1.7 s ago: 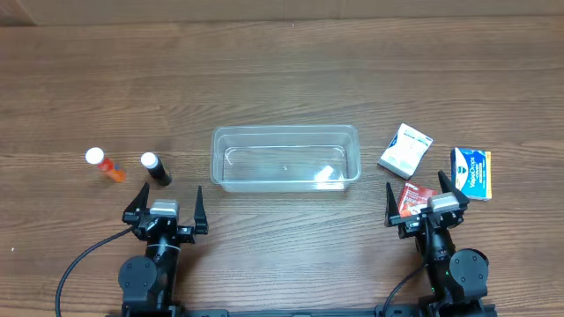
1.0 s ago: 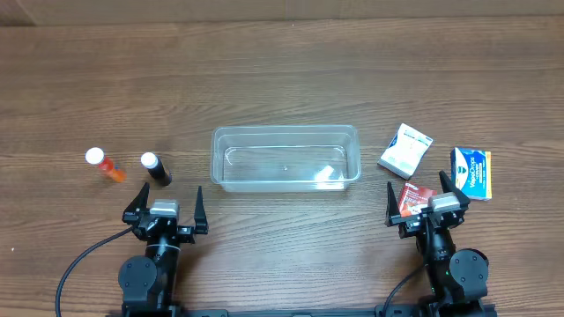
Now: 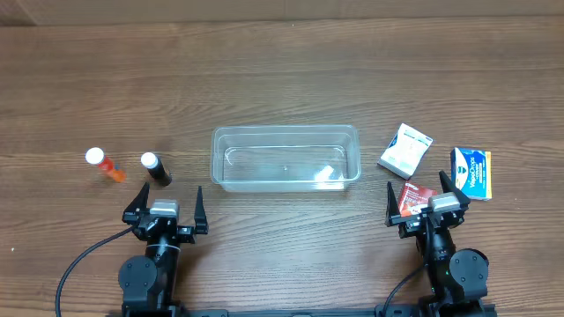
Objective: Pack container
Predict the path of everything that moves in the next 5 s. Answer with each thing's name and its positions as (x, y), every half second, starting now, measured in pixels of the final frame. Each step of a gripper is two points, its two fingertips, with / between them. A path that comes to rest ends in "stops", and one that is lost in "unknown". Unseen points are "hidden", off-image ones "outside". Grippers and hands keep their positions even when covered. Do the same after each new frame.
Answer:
dark bottle with white cap: (157, 169) (157, 169) (157, 169) (157, 169) (157, 169) (157, 169) (157, 169) (159, 163) (181, 140) (234, 144) (234, 153)
robot's left gripper: (149, 185)/(198, 189) (150, 187)/(198, 189) (142, 177)/(192, 177) (146, 176)/(196, 173) (125, 171)/(171, 155) (134, 179)/(176, 163) (141, 169)/(161, 161) (146, 167)/(156, 163) (173, 125)/(185, 122) (227, 140)/(238, 139) (230, 146)/(240, 146)
robot's right gripper: (390, 184)/(439, 174) (392, 185)/(439, 178) (402, 166)/(451, 166) (388, 153)/(435, 156) (404, 154)/(446, 169) stops

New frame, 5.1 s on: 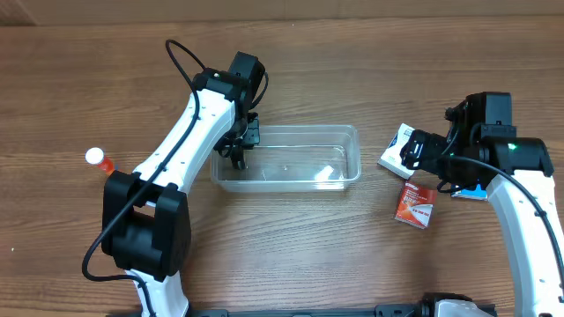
orange tube with white cap: (106, 166) (106, 166) (106, 166) (106, 166) (106, 166) (126, 147) (147, 129) (226, 155) (225, 169) (219, 171) (219, 171)
robot's left gripper: (228, 147)/(242, 146) (207, 143)/(246, 141) (77, 149)/(126, 119) (72, 173)/(112, 145) (95, 168)/(120, 153) (104, 165)/(113, 160) (138, 139)/(148, 134) (214, 154)/(224, 153) (221, 173)/(230, 172) (207, 167)/(250, 165) (179, 119)/(233, 118)

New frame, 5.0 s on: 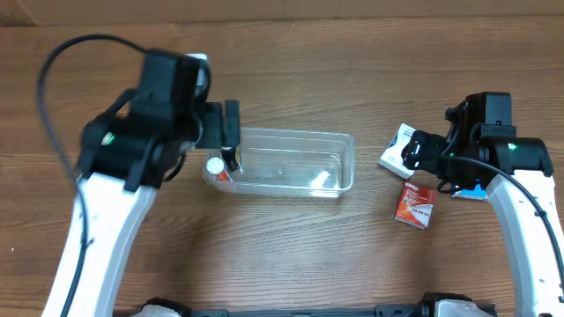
white box: (405, 151) (405, 151) (405, 151) (405, 151) (405, 151) (405, 151) (406, 152) (398, 137) (380, 131) (350, 146) (321, 161)
robot's left gripper: (179, 119)/(233, 118) (121, 124)/(179, 110) (125, 124)/(182, 111) (125, 125)/(182, 111) (125, 125)/(182, 111) (125, 126)/(182, 113) stops
robot's right gripper: (405, 155)/(443, 168) (364, 199)/(364, 199) (337, 202)/(337, 202) (352, 198)/(353, 198) (406, 122)/(444, 145) (392, 136)/(426, 158) (392, 146)/(423, 165) (395, 151)/(422, 166) (330, 137)/(367, 136) (308, 162)/(340, 159) (300, 157)/(341, 153)

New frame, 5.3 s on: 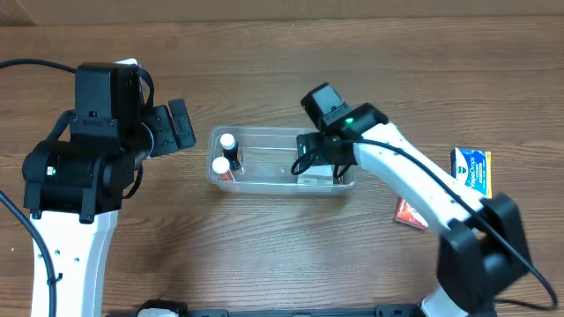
blue and yellow VapoDrops box: (471, 173) (471, 173) (471, 173) (471, 173) (466, 170) (468, 117) (360, 108) (287, 143) (278, 154) (280, 160) (282, 166)
robot's left gripper: (126, 132)/(182, 117) (126, 132)/(182, 118) (126, 132)/(182, 118) (126, 132)/(182, 118) (126, 132)/(182, 118) (126, 133)/(182, 119) (126, 133)/(182, 119) (103, 135)/(158, 115) (101, 136)/(152, 116) stops
robot's right gripper: (308, 155)/(350, 151) (454, 124)/(497, 153) (467, 146)/(509, 163) (452, 171)/(495, 177) (447, 174)/(479, 179) (453, 120)/(482, 128) (319, 114)/(351, 114) (266, 152)/(295, 151) (264, 160)/(293, 160) (266, 168)/(298, 169) (263, 167)/(301, 167)

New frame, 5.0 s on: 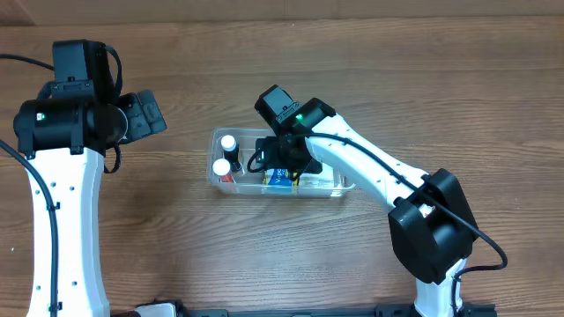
red and white box: hidden (416, 205) (416, 205) (416, 205) (411, 183) (371, 154) (321, 160) stops
robot's right gripper: (264, 168)/(303, 167) (425, 103)/(474, 131) (405, 182)/(444, 201) (397, 197)/(433, 212) (401, 200)/(428, 211) (333, 131)/(362, 131) (305, 164)/(333, 162) (308, 145)/(352, 141) (348, 186)/(349, 186) (339, 196)/(339, 196) (340, 188)/(340, 188)

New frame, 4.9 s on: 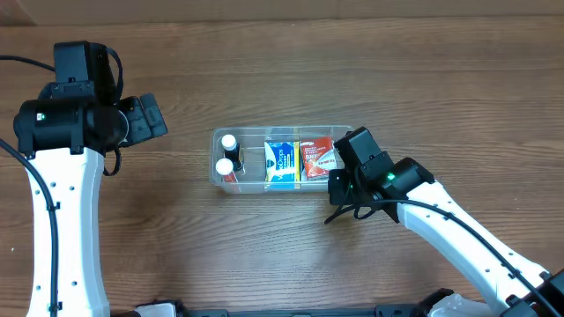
robot's left gripper: (104, 140)/(155, 120) (140, 117)/(190, 110) (145, 126)/(196, 124) (144, 207)/(196, 208) (148, 228)/(199, 228) (148, 228)/(199, 228) (148, 228)/(199, 228) (148, 228)/(199, 228) (148, 228)/(199, 228) (140, 209)/(189, 206) (143, 186)/(190, 185)
robot's right gripper: (340, 188)/(340, 188) (373, 112)/(418, 120) (409, 120)/(457, 129) (416, 182)/(464, 187) (411, 200)/(457, 205) (411, 213)/(460, 208) (389, 182)/(436, 170) (382, 187)/(427, 175) stops

